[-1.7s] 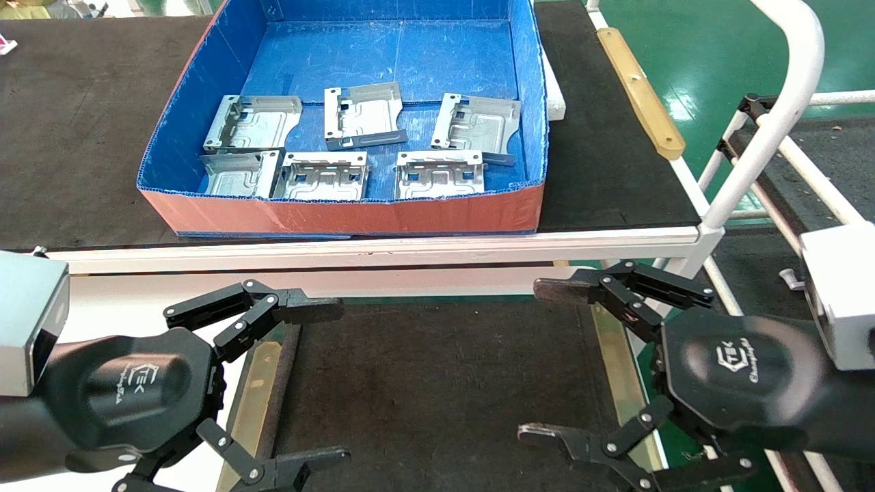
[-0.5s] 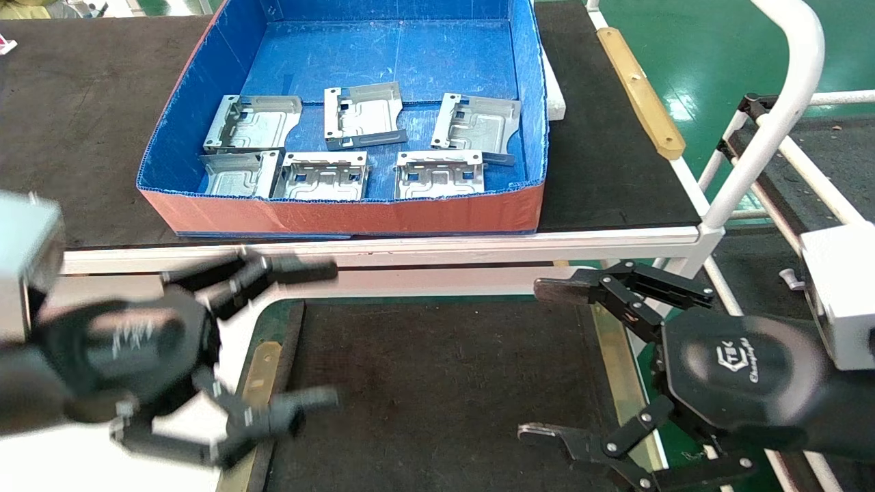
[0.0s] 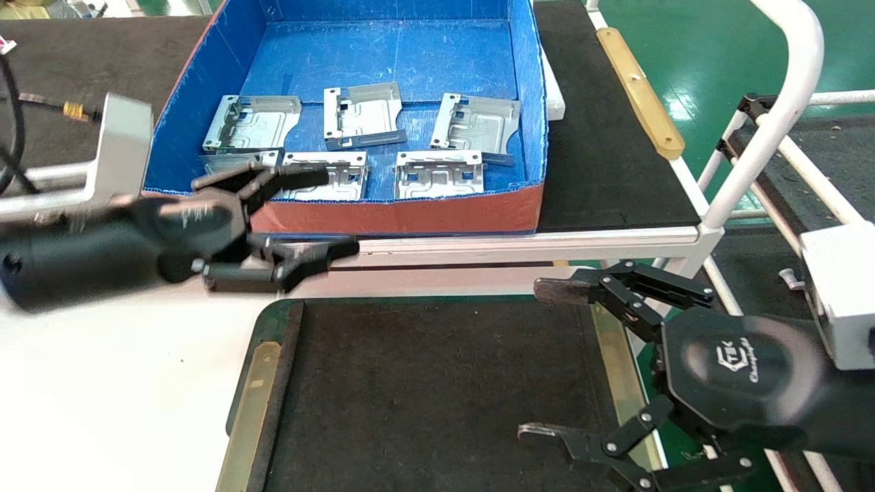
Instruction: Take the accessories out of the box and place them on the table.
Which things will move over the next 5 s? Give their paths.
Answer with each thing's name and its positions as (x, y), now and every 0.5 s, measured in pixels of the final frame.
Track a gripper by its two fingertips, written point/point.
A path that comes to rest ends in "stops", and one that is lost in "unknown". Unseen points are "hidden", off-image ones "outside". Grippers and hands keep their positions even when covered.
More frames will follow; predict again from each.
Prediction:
silver metal bracket: (364, 115) (364, 115) (364, 115) (364, 115) (364, 115) (364, 113) (363, 111) (366, 115) (368, 109) (366, 96) (375, 76)
robot's left gripper: (341, 226)/(317, 168) (332, 151)/(298, 109) (324, 103)/(283, 70) (341, 103)/(298, 76) (349, 107)/(306, 82) (355, 121)/(311, 99) (357, 126)/(314, 106) (354, 123)/(320, 107) (345, 117)/(329, 109) (334, 100)/(328, 97) (341, 64)/(338, 62)
robot's right gripper: (561, 410)/(565, 303) (561, 410)/(565, 303) (561, 410)/(565, 303) (561, 410)/(565, 303) (561, 410)/(565, 303) (561, 410)/(565, 303) (559, 407)/(563, 304) (549, 390)/(553, 315) (541, 365)/(543, 334) (540, 353)/(541, 345) (540, 352)/(541, 346)

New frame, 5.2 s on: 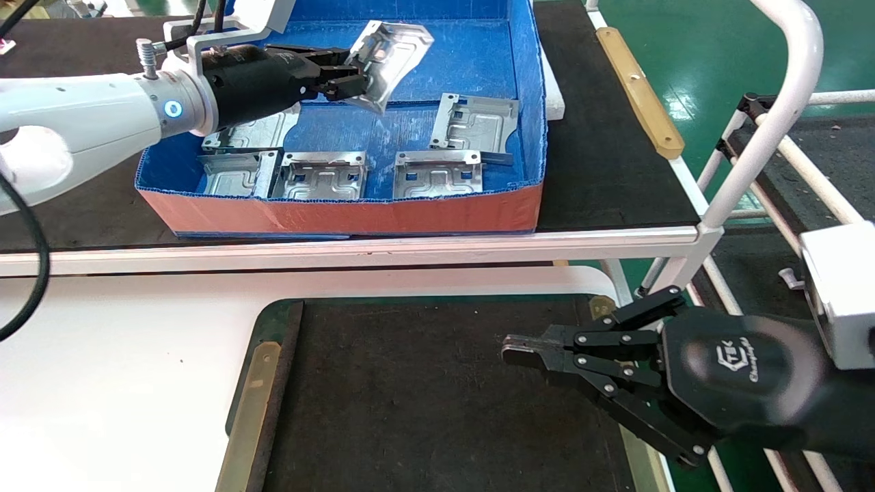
silver metal bracket: (386, 64) (377, 53) (355, 108) (344, 224) (354, 359) (428, 411) (492, 423) (519, 399) (529, 382) (538, 380) (547, 379)
robot's left gripper: (348, 53)/(345, 52) (347, 29)/(345, 27) (340, 63)/(338, 59) (337, 148)/(336, 143) (368, 268)/(368, 264) (430, 351)/(430, 347) (490, 370)/(490, 367) (516, 345)/(516, 342) (522, 330)/(522, 327) (530, 333)/(529, 330) (534, 331)/(534, 328)
robot's right gripper: (540, 352)/(541, 346) (540, 352)/(541, 346) (541, 352)/(541, 346) (541, 363)/(543, 336) (548, 387)/(552, 317) (558, 405)/(562, 305) stops

